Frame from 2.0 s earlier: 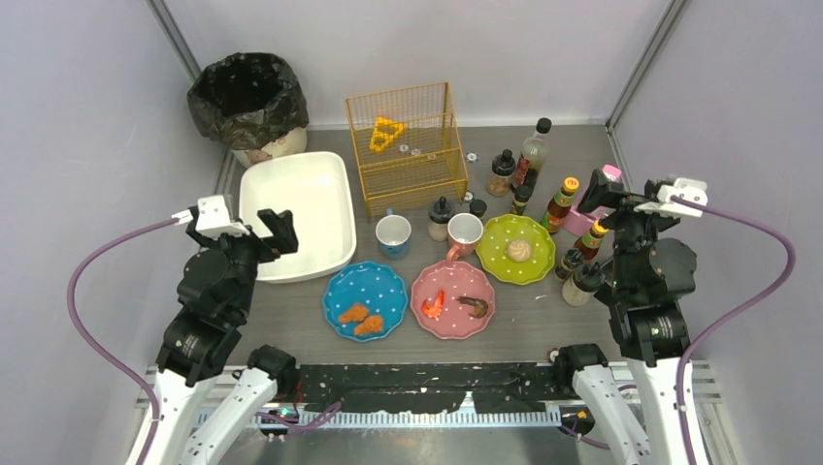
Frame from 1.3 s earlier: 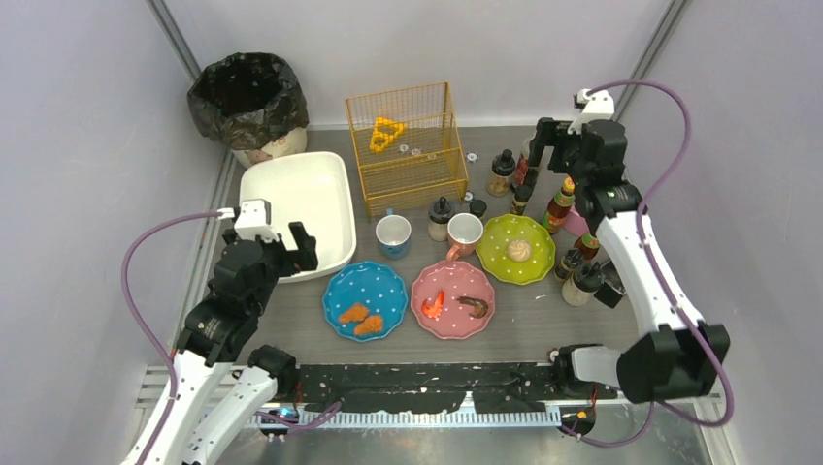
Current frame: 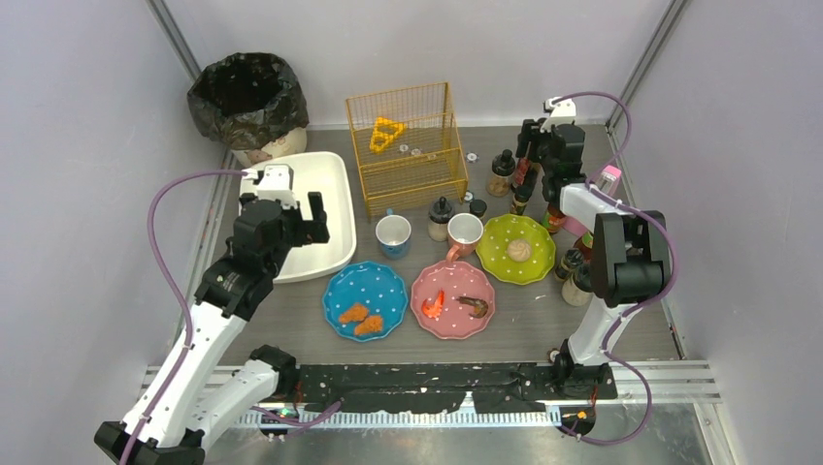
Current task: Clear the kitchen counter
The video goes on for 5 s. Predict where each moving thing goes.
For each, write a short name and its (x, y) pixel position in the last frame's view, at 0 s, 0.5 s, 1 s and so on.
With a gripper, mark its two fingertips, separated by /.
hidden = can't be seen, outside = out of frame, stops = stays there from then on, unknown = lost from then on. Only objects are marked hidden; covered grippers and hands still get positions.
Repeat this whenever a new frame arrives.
clear bottle with black cap: (532, 155) (532, 155) (532, 155) (534, 150) (545, 120) (514, 71) (461, 76) (435, 82) (432, 84) stops
robot's right gripper: (521, 136)/(547, 135) (519, 136)/(546, 134) (525, 130)/(548, 128) (531, 130)/(544, 129) (542, 93)/(556, 91) (523, 11)/(539, 7) (446, 39)/(459, 32) (429, 36)/(442, 28) (425, 46)/(438, 39) (425, 51)/(438, 45) (432, 57)/(446, 53)

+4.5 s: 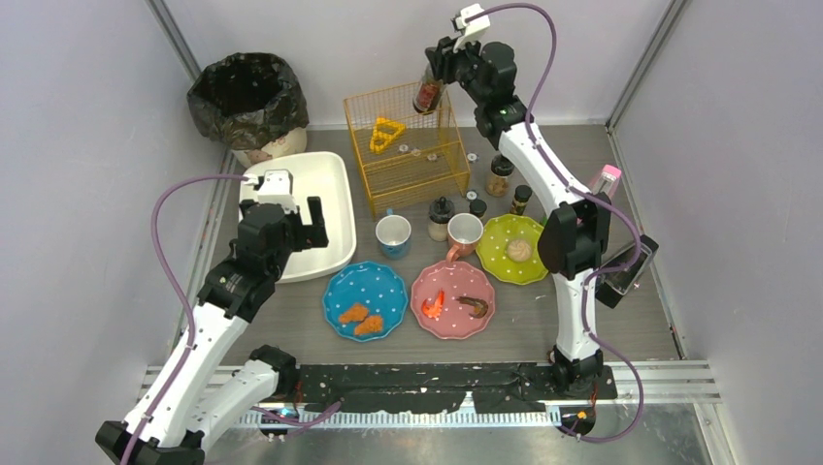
clear bottle with black cap: (432, 86) (435, 89) (431, 88) (429, 91) (428, 97) (426, 116) stops
robot's left gripper: (278, 220)/(322, 218) (279, 221)/(323, 220) (281, 223)/(324, 221) (285, 224)/(327, 222) (287, 225)/(329, 223) (290, 232)/(331, 229) (288, 234)/(329, 231) (287, 233)/(328, 229) (291, 223)/(332, 221) (309, 217)/(349, 219) (314, 213)/(355, 216)
robot's right gripper: (426, 52)/(439, 46) (432, 57)/(446, 53) (425, 45)/(438, 41) (421, 46)/(434, 42) (420, 48)/(433, 45) (415, 81)/(427, 77) (406, 86)/(434, 78) (421, 82)/(455, 72) (458, 88)/(498, 75) (557, 164)/(601, 171) (556, 192)/(592, 200)

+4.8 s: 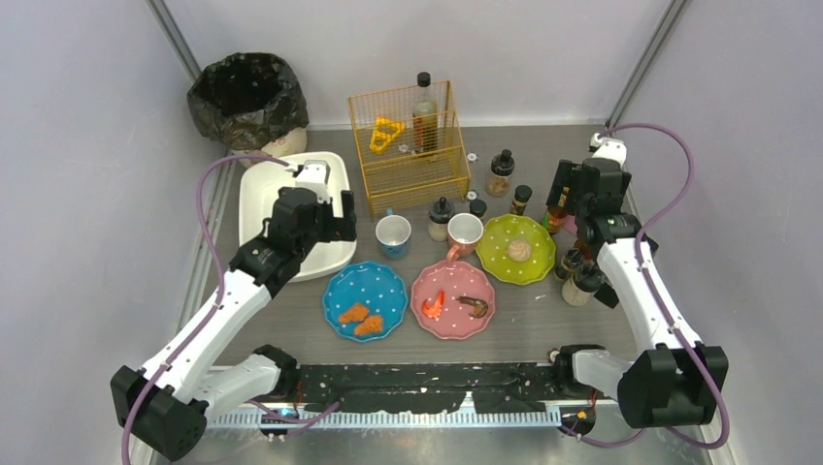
yellow-capped sauce bottle: (558, 208) (558, 208) (558, 208) (552, 188) (521, 176) (473, 198) (457, 208) (454, 208) (451, 209) (445, 211) (443, 211)
robot's left gripper: (314, 213)/(354, 216) (312, 212)/(353, 214) (311, 213)/(352, 215) (312, 212)/(353, 215) (350, 196)/(384, 213) (419, 177)/(437, 216) (452, 187)/(459, 228) (461, 198)/(463, 216) (460, 196)/(462, 215) (453, 195)/(455, 216) (453, 197)/(455, 218)
robot's right gripper: (559, 191)/(599, 200) (551, 190)/(580, 196) (557, 194)/(575, 197) (559, 177)/(578, 179) (515, 157)/(534, 150) (467, 188)/(480, 175) (450, 203)/(459, 187) (446, 202)/(455, 185) (446, 204)/(456, 186) (439, 202)/(448, 186) (438, 203)/(446, 186)

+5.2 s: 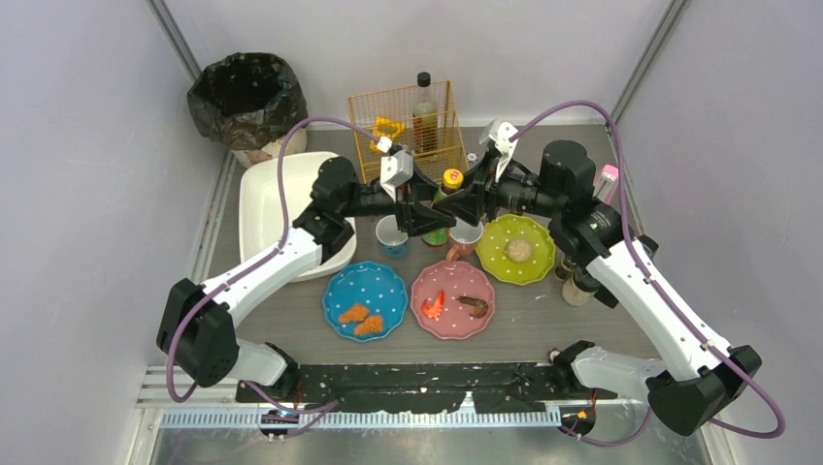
yellow-capped sauce bottle: (444, 209) (441, 207) (425, 194) (390, 99) (395, 83) (400, 99) (400, 109) (401, 120) (403, 130) stops
robot's left gripper: (453, 197)/(455, 218) (450, 195)/(454, 212) (431, 182)/(440, 195) (381, 78)/(400, 87) (388, 66)/(406, 72) (394, 86)/(411, 91) (391, 99)/(408, 104) (390, 102)/(409, 106) (397, 104)/(407, 106) (400, 98)/(421, 103) (382, 98)/(416, 105)
robot's right gripper: (437, 203)/(445, 186) (436, 199)/(449, 176) (445, 182)/(471, 155) (490, 176)/(533, 158) (499, 188)/(543, 174) (500, 190)/(543, 178) (498, 192)/(541, 179) (498, 193)/(540, 181) (497, 195)/(539, 182) (497, 195)/(540, 182) (507, 197)/(549, 185)

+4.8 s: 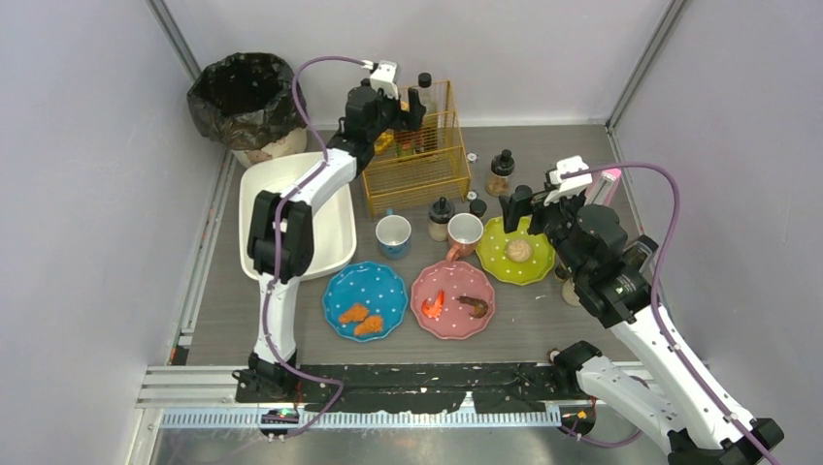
yellow-capped sauce bottle: hidden hidden (588, 245) (588, 245) (590, 244) (596, 239) (595, 203) (540, 216) (514, 239) (500, 250) (494, 249)
robot's left gripper: (393, 98)/(424, 106) (342, 89)/(383, 98) (325, 207)/(363, 219) (314, 240)/(351, 257) (323, 244)/(359, 261) (342, 237)/(375, 258) (363, 223)/(392, 251) (415, 196)/(436, 233) (480, 207)/(491, 249) (507, 212)/(515, 243) (509, 217)/(516, 244)
robot's right gripper: (502, 196)/(544, 183) (532, 200)/(579, 195) (587, 212)/(630, 225) (593, 234)/(622, 247) (591, 226)/(611, 234) (598, 227)/(614, 233) (606, 177)/(626, 181) (550, 186)/(568, 183) (513, 216)/(527, 208) (505, 228)/(517, 219) (502, 226)/(514, 216)

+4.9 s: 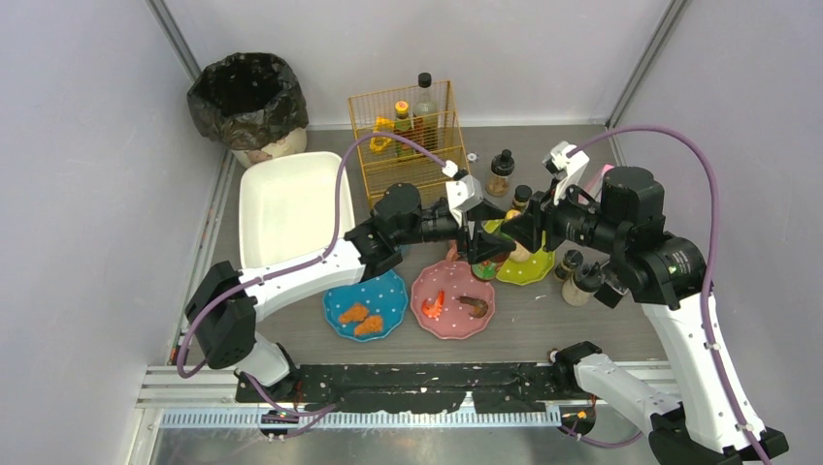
yellow-capped sauce bottle: (495, 249) (489, 248) (478, 244) (436, 187) (387, 110) (378, 87) (381, 104) (379, 126) (382, 132) stops
robot's left gripper: (509, 217)/(516, 245) (510, 220)/(516, 244) (508, 223)/(513, 239) (444, 174)/(455, 184) (370, 59)/(387, 64) (375, 61)/(390, 65) (378, 82)/(393, 86) (372, 101)/(387, 104) (370, 100)/(393, 103) (351, 72)/(390, 76) (330, 127)/(367, 131)
robot's right gripper: (503, 225)/(515, 215) (500, 224)/(511, 214) (494, 223)/(512, 209) (517, 218)/(555, 196) (532, 215)/(575, 201) (536, 210)/(581, 199) (534, 209)/(579, 198) (532, 213)/(576, 202) (532, 215)/(576, 204) (535, 214)/(579, 212) (532, 218)/(575, 225)

